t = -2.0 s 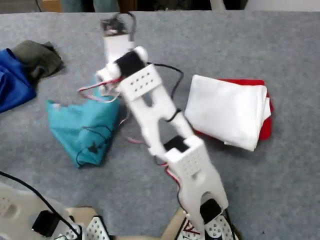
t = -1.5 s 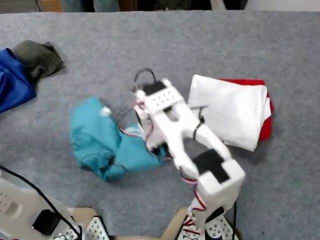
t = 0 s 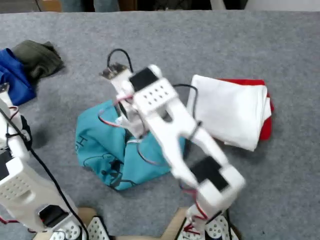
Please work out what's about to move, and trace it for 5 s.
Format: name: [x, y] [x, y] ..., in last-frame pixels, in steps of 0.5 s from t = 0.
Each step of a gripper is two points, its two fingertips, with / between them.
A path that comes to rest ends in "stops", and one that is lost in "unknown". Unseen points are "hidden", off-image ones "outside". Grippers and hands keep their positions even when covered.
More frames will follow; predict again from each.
teal t-shirt: [125, 145] [124, 147] [123, 149] [123, 149] [127, 147] [104, 137] [76, 133] [73, 138] [73, 142] [71, 144] [71, 145]
left gripper: [26, 146]/[30, 144] [47, 138]/[56, 136] [67, 129]/[82, 127] [86, 123]/[104, 121] [96, 127]/[104, 126] [69, 124]/[73, 123] [34, 135]/[38, 134] [28, 155]/[32, 153] [23, 152]/[27, 150] [19, 147]/[23, 145] [17, 145]/[21, 143]
right gripper: [129, 137]/[141, 129] [147, 145]/[156, 139] [165, 153]/[171, 148] [181, 158]/[185, 155] [192, 154]/[196, 151] [167, 140]/[174, 133] [118, 124]/[129, 114] [106, 125]/[113, 121] [130, 139]/[138, 133] [137, 149]/[149, 139] [95, 136]/[108, 128]

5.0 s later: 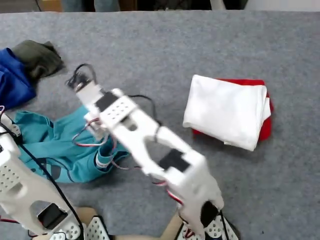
teal t-shirt: [71, 145] [71, 149] [71, 150] [70, 151] [70, 151] [70, 151] [71, 149] [73, 131] [83, 132] [95, 140] [106, 148]
left gripper: [17, 145]/[21, 143] [14, 144]/[18, 142] [13, 143]/[17, 141] [13, 143]/[17, 141] [13, 143]/[17, 141] [13, 143]/[17, 141] [14, 141]/[18, 139] [13, 114]/[31, 106] [24, 104]/[46, 96] [38, 99]/[60, 92] [53, 95]/[74, 89]
right gripper: [95, 136]/[108, 128] [108, 145]/[113, 142] [108, 138]/[118, 133] [93, 118]/[105, 111] [91, 117]/[100, 111] [92, 117]/[97, 114] [84, 106]/[87, 104] [80, 70]/[84, 67] [102, 85]/[108, 81] [130, 116]/[138, 108] [158, 146]/[167, 136]

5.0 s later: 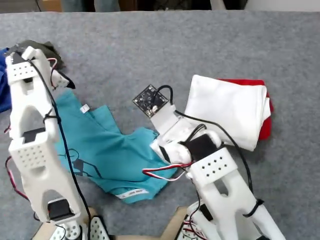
teal t-shirt: [106, 148] [106, 148] [106, 149] [101, 140] [92, 139] [88, 142] [86, 142] [86, 138] [83, 116] [80, 94] [127, 111]
left gripper: [53, 95]/[74, 89] [62, 100]/[80, 95] [67, 102]/[75, 99] [49, 81]/[53, 80] [32, 85]/[36, 83] [32, 112]/[36, 111] [23, 116]/[27, 115] [23, 116]/[27, 115] outside outside [1, 131]/[5, 133]
right gripper: [158, 146]/[167, 136] [157, 147]/[167, 137] [157, 147]/[167, 137] [159, 110]/[165, 95] [148, 96]/[153, 77] [127, 109]/[139, 101] [122, 111]/[134, 106] [125, 106]/[129, 104] [123, 70]/[127, 67] [122, 34]/[126, 31] [231, 47]/[240, 41]

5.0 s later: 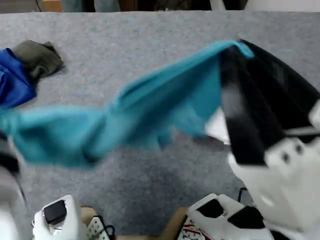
teal t-shirt: [127, 111] [118, 137] [114, 155] [113, 156] [113, 156] [112, 156] [111, 156] [110, 153] [110, 139] [124, 137] [126, 133]
left gripper: [1, 131]/[5, 133] [16, 124]/[21, 123] [42, 139]/[65, 135] [47, 136]/[69, 127] [48, 134]/[71, 124] [47, 134]/[67, 128] [48, 132]/[59, 129] [45, 126]/[49, 124] [26, 108]/[30, 107] [12, 126]/[13, 130] [0, 124]/[2, 129]
right gripper: [231, 47]/[240, 41] [162, 38]/[170, 34] [124, 92]/[128, 88] [126, 105]/[130, 102] [128, 112]/[132, 109] [130, 110]/[134, 107] [130, 110]/[134, 107] [134, 103]/[138, 100] [160, 67]/[165, 64] [203, 35]/[210, 29] [198, 5]/[206, 1]

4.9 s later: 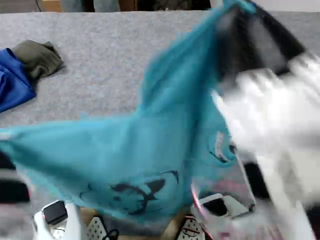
teal t-shirt: [135, 135] [113, 115] [116, 110] [123, 127] [122, 137] [118, 137] [115, 138] stops
left gripper: [0, 140]/[0, 148] [14, 83]/[18, 83] [32, 89]/[36, 88] [52, 131]/[56, 129] [58, 154]/[65, 152] [54, 162]/[63, 160] [48, 163]/[61, 159] [43, 140]/[57, 132] [46, 140]/[61, 130] stops
right gripper: [237, 9]/[247, 2] [141, 3]/[145, 1] [134, 23]/[138, 20] [143, 64]/[147, 61] [155, 103]/[160, 99] [170, 137]/[177, 131] [178, 160]/[187, 152] [161, 150]/[173, 142] [165, 176]/[177, 168] [169, 186]/[178, 172] [169, 194]/[174, 179]

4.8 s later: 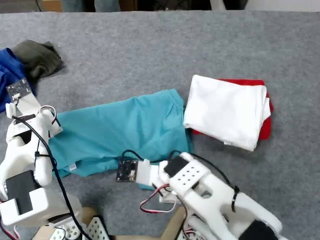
teal t-shirt: [115, 138] [115, 139] [115, 140] [112, 136] [111, 134] [111, 134] [111, 133] [110, 133] [108, 134] [101, 136] [94, 137]
left gripper: [46, 140]/[61, 130] [46, 140]/[61, 130] [46, 140]/[61, 130] [46, 140]/[61, 130] [46, 140]/[61, 130] [37, 136]/[52, 126] [29, 136]/[45, 126] [29, 144]/[48, 134] [38, 152]/[58, 145] [50, 144]/[65, 139] [63, 136]/[72, 134]
right gripper: [167, 197]/[174, 179] [170, 189]/[175, 179] [171, 176]/[173, 172] [162, 142]/[166, 138] [156, 121]/[160, 116] [151, 134]/[157, 124] [139, 132]/[148, 121] [132, 117]/[143, 107] [139, 111]/[150, 101] [152, 99]/[163, 91] [165, 88]/[177, 80]

